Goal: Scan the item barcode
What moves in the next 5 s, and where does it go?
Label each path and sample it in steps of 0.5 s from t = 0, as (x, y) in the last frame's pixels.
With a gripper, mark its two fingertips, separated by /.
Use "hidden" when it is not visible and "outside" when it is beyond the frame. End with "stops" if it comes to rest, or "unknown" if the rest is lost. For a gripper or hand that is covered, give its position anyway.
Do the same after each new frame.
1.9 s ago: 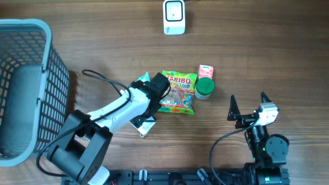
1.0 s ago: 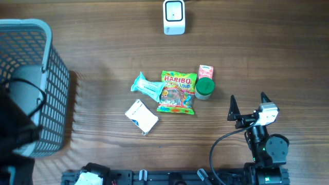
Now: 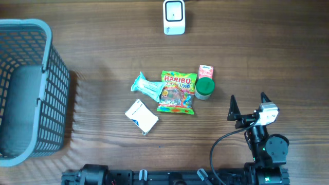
green-lidded jar: (204, 88) (204, 88) (204, 88) (204, 88) (204, 88) (205, 89) (210, 86) (226, 88) (236, 93) stops
robot's left gripper: outside outside/(10, 170) outside/(3, 159) (73, 95)/(101, 91) (79, 102)/(103, 94) stops
robot's right gripper: (233, 96)/(260, 93) (221, 102)/(230, 104) (228, 73)/(248, 80) (218, 85)/(245, 94) (209, 92)/(235, 101) (197, 77)/(220, 90) (201, 87)/(216, 91) (209, 75)/(235, 69) (236, 73)/(257, 91) (239, 74)/(239, 96) (241, 84)/(245, 101)

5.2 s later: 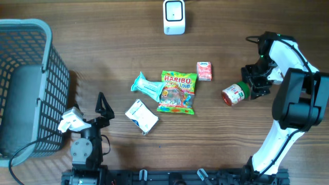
green-lidded jar: (235, 94) (235, 93) (235, 93) (237, 97) (238, 100) (234, 90) (225, 68) hidden (218, 46) (216, 47) (216, 47)
robot's right gripper: (245, 83)/(253, 98) (246, 57)/(263, 73) (228, 78)/(252, 85) (232, 95)/(250, 100) (231, 98)/(251, 104) (224, 81)/(239, 88) (224, 46)/(240, 51) (227, 32)/(242, 39) (213, 34)/(239, 41) (211, 27)/(235, 40) (207, 41)/(227, 52)

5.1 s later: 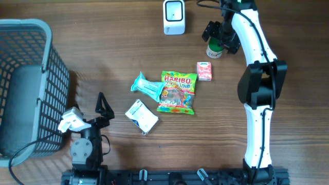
green-lidded jar: (216, 47) (216, 52) (187, 62) hidden hidden hidden (191, 50) (191, 50) (198, 55) (278, 72) hidden
small pink pack: (204, 71) (204, 71) (202, 75) (202, 75) (202, 75) (202, 75) (202, 75) (202, 75) (203, 77) stops
robot's right gripper: (206, 41)/(226, 52) (208, 52)/(221, 58) (177, 43)/(192, 50) (168, 42)/(186, 43) outside (168, 2)/(185, 1) outside (184, 45)/(208, 41) (184, 53)/(199, 51) (281, 52)/(297, 58) (309, 52)/(326, 74)

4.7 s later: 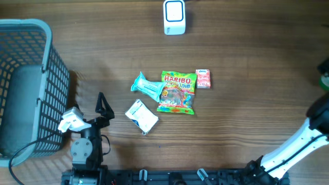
green-lidded jar: (327, 80) hidden (324, 86) stops
small pink pack: (203, 79) (203, 79) hidden hidden (198, 92) (201, 91) (202, 91) (199, 94) (199, 98) (200, 101) (179, 86)
robot's right gripper: (325, 73)/outside (235, 49)/(255, 63) (207, 82)/(221, 71) (207, 80)/(207, 80) (199, 85)/(200, 91) (195, 74)/(210, 65) (202, 85)/(210, 73) (204, 90)/(204, 90) (194, 95)/(202, 90) (192, 96)/(192, 95) (174, 77)/(174, 77)

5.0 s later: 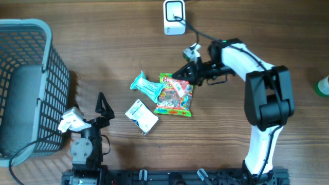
small pink pack: (179, 86) (165, 47) hidden hidden hidden hidden (307, 78) stops
Haribo candy bag: (175, 95) (175, 95) (175, 95) (175, 95) (175, 95) (175, 95) (175, 95) (174, 94) (174, 86) (171, 70) (146, 68)
robot's right gripper: (174, 77)/(174, 77) (162, 48)/(163, 47) (163, 3)/(164, 2) (167, 7)/(167, 6) (235, 3)/(236, 2) (307, 67)/(315, 70) (186, 44)/(207, 48) (161, 95)/(185, 93) (173, 99)/(174, 99) (169, 68)/(170, 69) (142, 70)/(142, 71)

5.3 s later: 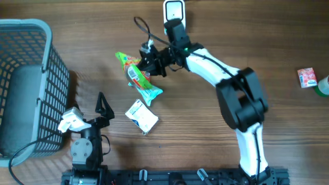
Haribo candy bag: (133, 70) (132, 70) (133, 67) (167, 31) (188, 8) (254, 19) (303, 42) (313, 66) stops
teal packet: (145, 88) (145, 88) (145, 88) (145, 88) (145, 88) (145, 88) (145, 88) (145, 88) (145, 88) (151, 90) (158, 91)
robot's right gripper: (134, 74)/(134, 75) (134, 77)/(135, 78) (133, 70)/(134, 71) (173, 24)/(174, 25) (178, 8)/(179, 8) (240, 20)/(241, 20) (309, 56)/(315, 63) (216, 25)/(236, 33) (128, 93)/(145, 78) (136, 90)/(154, 81) (156, 89)/(162, 89)

